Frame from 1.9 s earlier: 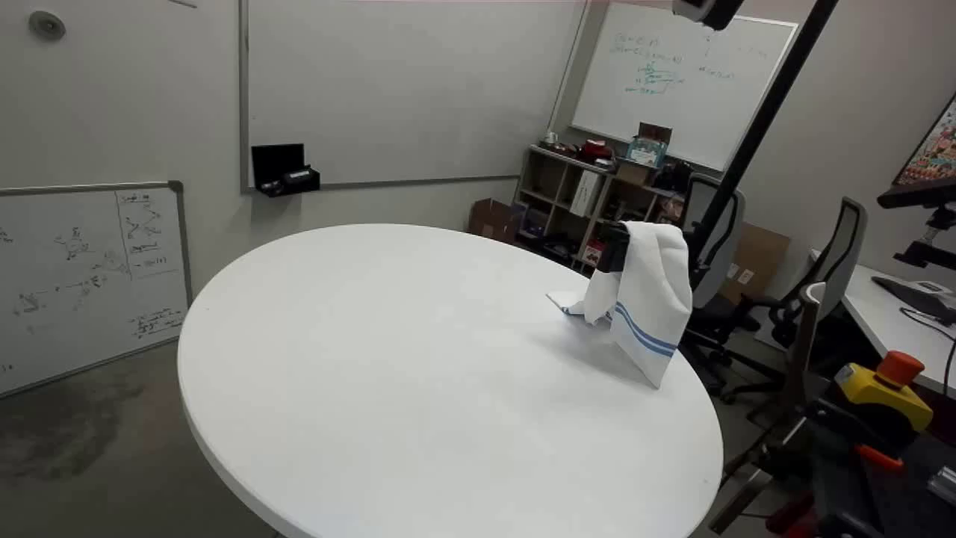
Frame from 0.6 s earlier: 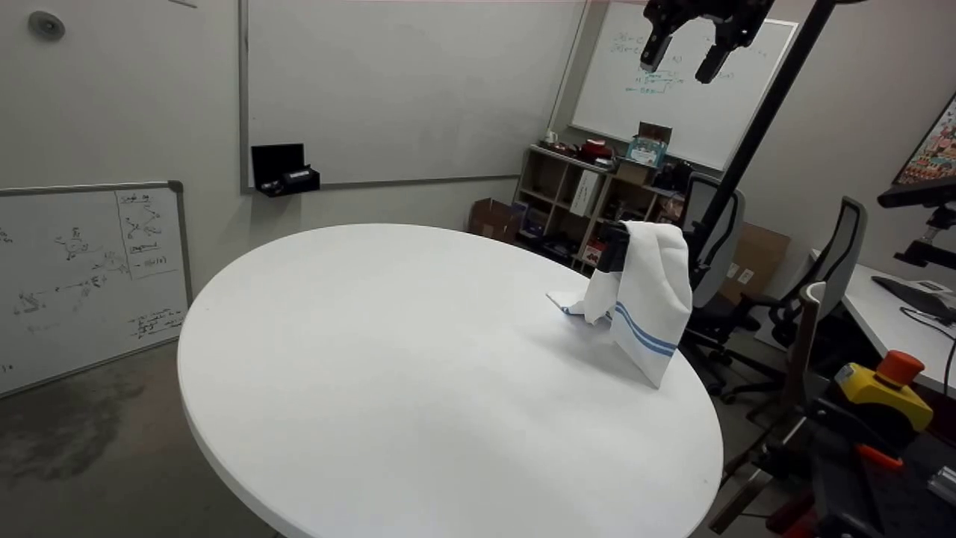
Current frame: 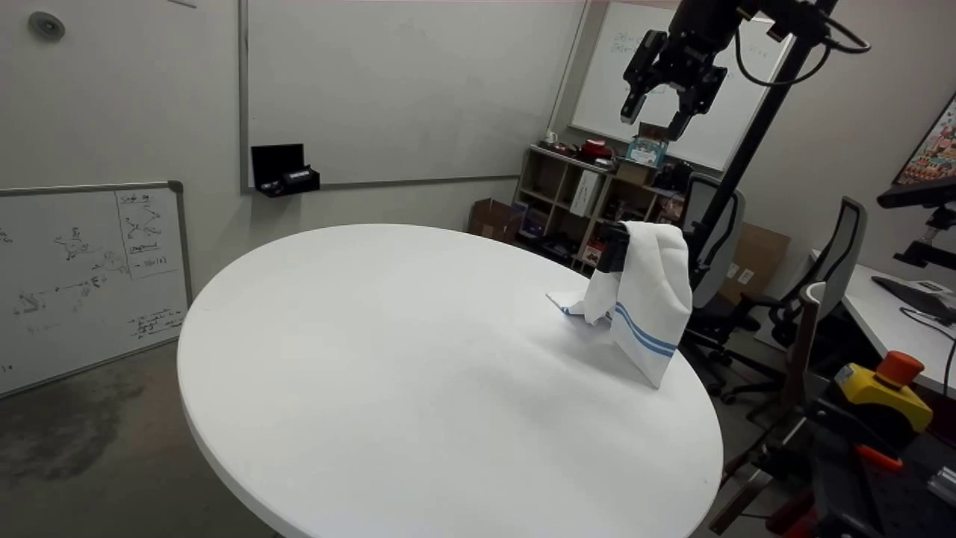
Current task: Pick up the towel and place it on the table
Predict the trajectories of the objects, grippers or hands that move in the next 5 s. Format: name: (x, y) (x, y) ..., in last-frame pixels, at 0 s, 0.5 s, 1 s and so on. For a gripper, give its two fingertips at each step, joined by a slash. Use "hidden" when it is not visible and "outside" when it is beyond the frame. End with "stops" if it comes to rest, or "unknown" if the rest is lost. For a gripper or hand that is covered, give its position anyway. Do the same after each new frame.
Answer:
white towel with blue stripes: (639, 296) (639, 296) (639, 296) (639, 296) (639, 296) (639, 296) (639, 296) (639, 296) (639, 295) (639, 295) (629, 260)
gripper: (669, 139)/(627, 125) (670, 163)/(630, 152) (675, 179)/(638, 177) (670, 194)/(634, 196) (662, 204)/(627, 207) (663, 212)/(628, 216) (670, 223)/(635, 227) (672, 228)/(637, 233) (669, 233)/(641, 237) (658, 238)/(650, 239) (650, 233)/(650, 233)

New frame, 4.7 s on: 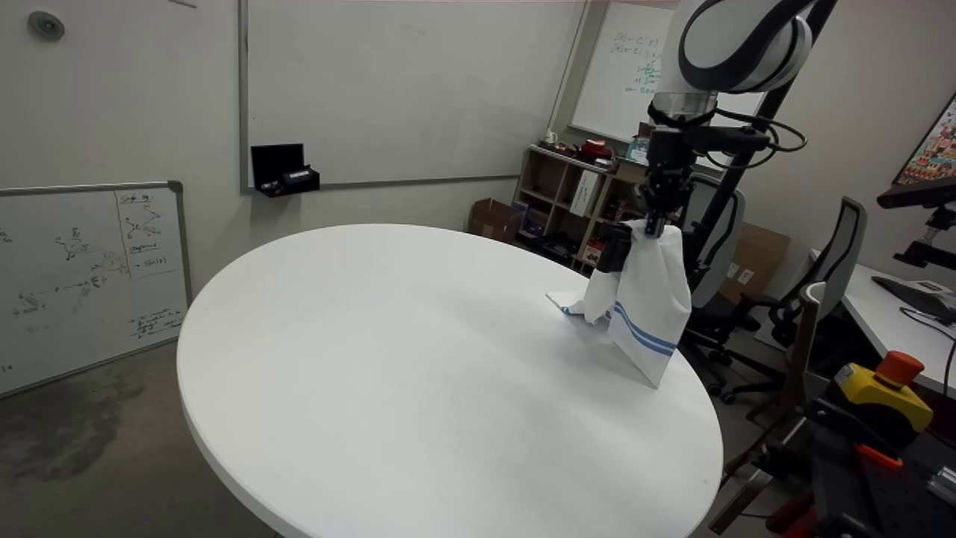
white towel with blue stripes: (639, 294) (624, 242) (609, 190) (566, 115) (591, 127) (626, 189) (654, 267) (661, 320) (633, 335) (586, 350) (539, 372)
gripper: (654, 238)/(653, 238) (645, 215)/(644, 215) (638, 116)/(638, 116) outside outside (717, 39)/(716, 38) (736, 151)/(736, 151) (717, 198)/(717, 199) (670, 213)/(670, 213) (593, 212)/(592, 212) (579, 211)/(566, 219)

